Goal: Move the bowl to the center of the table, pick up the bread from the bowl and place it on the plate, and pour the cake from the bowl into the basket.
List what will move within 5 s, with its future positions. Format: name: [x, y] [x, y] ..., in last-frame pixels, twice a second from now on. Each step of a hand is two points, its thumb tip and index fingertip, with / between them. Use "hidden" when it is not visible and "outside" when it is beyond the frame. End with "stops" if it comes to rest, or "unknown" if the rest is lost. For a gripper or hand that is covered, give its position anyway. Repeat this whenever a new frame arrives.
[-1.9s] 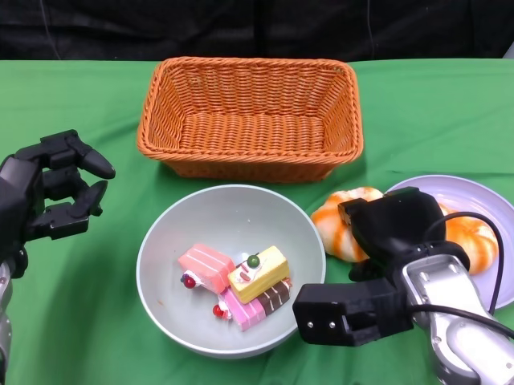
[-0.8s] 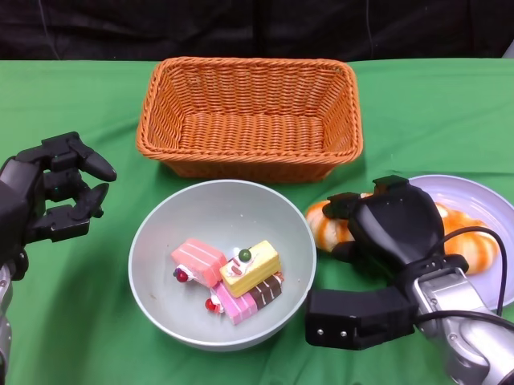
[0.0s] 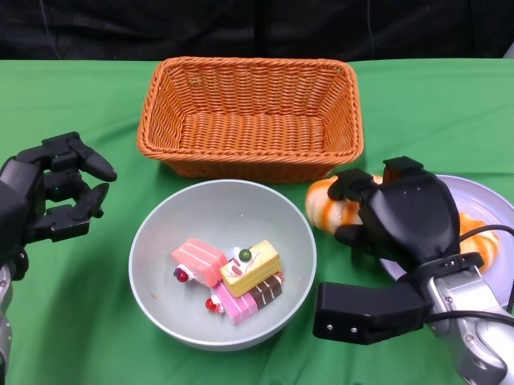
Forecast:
plump croissant bread: [353, 206] [359, 197] [382, 203] [412, 215] [428, 220] [430, 219] stops
orange striped bread: [455, 239] [455, 239] [455, 239] [456, 238] [460, 234] hidden hidden hidden [471, 230] stops
lavender plate: [451, 243] [451, 243] [451, 243] [452, 242] [458, 237] [462, 234] stops
left robot hand: [107, 185]/[115, 177] [107, 185]/[116, 177] [107, 185]/[115, 178] [106, 184]/[114, 177] [104, 185]/[112, 178] [103, 185]/[112, 178] [102, 185]/[111, 178] [101, 184]/[110, 178] [106, 183]/[116, 177] [118, 231]/[144, 210] [131, 292]/[177, 253]
right robot hand: [337, 234]/[330, 195] [347, 227]/[341, 185] [372, 228]/[368, 187] [404, 234]/[399, 198] [426, 241]/[415, 211] [429, 246]/[417, 217] [428, 255]/[418, 212] [411, 261]/[410, 198] [379, 241]/[375, 184] [396, 236]/[387, 196] [425, 236]/[413, 214]

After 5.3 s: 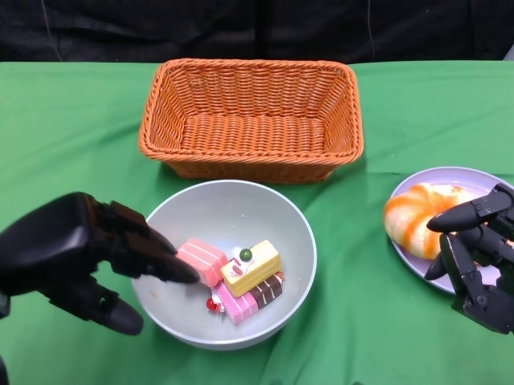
grey bowl: [223, 265] [225, 263] [229, 259] [229, 259] [228, 259] [227, 249] [238, 208] [263, 144] [295, 92] [315, 56] [313, 38]
yellow cake slice: [250, 268] [251, 266] [253, 262] [253, 262] [252, 261] [254, 250] [267, 208] [294, 138] hidden hidden hidden
salmon pink cake slice: [198, 262] [200, 261] [202, 259] [203, 258] [203, 258] [203, 251] [215, 215] [242, 160] hidden hidden hidden
bright pink cake slice: [233, 301] [234, 299] [237, 295] [237, 295] [237, 296] [236, 286] [236, 272] hidden hidden hidden hidden
chocolate cake slice: [259, 286] [261, 283] [263, 280] [263, 280] [263, 280] [265, 270] [271, 257] hidden hidden hidden hidden
left robot hand: [139, 328]/[197, 278] [152, 342]/[207, 312] [166, 339]/[218, 320] [169, 335]/[210, 325] [171, 333]/[204, 325] [168, 325]/[195, 307] [176, 288]/[191, 257] [211, 230]/[210, 185] [259, 166]/[250, 102] [286, 110]/[272, 43] [279, 68]/[258, 27]
right robot hand: [443, 237]/[428, 225] [440, 240]/[427, 229] [438, 245]/[426, 233] [436, 248]/[422, 238] [433, 251]/[419, 241] [430, 252]/[417, 243] [429, 254]/[418, 244] [429, 257]/[418, 248] [420, 265]/[408, 256] [411, 271]/[399, 262] [408, 274]/[396, 265]

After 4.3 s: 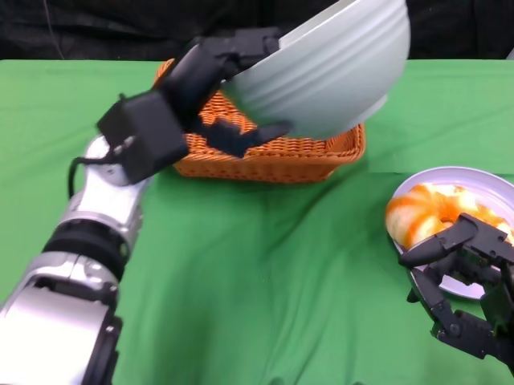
grey bowl: [316, 63] [314, 45] [312, 27] [309, 10] [308, 13] [316, 19] [300, 65] [268, 165] [246, 215] [230, 232] [216, 245]
yellow cake slice: hidden hidden hidden [264, 118] [250, 118] stops
left robot hand: [289, 127]/[277, 50] [282, 84]/[264, 33] [275, 42]/[250, 17] [268, 0]/[237, 0] [271, 0]/[235, 0] [287, 22]/[245, 0] [266, 103]/[239, 54] [213, 224]/[224, 188] [182, 284]/[213, 256] [166, 303]/[204, 280] [153, 322]/[208, 290]
right robot hand: [413, 270]/[400, 261] [409, 273]/[397, 264] [406, 276]/[394, 267] [402, 279]/[391, 270] [403, 280]/[391, 271] [403, 280]/[391, 272] [404, 279]/[391, 270] stops

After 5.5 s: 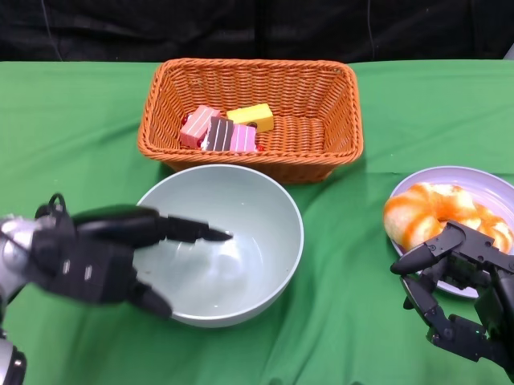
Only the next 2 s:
left robot hand: [170, 314]/[231, 237] [172, 229]/[209, 171] [163, 230]/[175, 220] [165, 233]/[173, 235] [167, 234]/[174, 238]
right robot hand: [403, 277]/[391, 269] [403, 278]/[392, 269] [392, 282]/[379, 275] [390, 287]/[378, 279] [390, 289]/[379, 281]

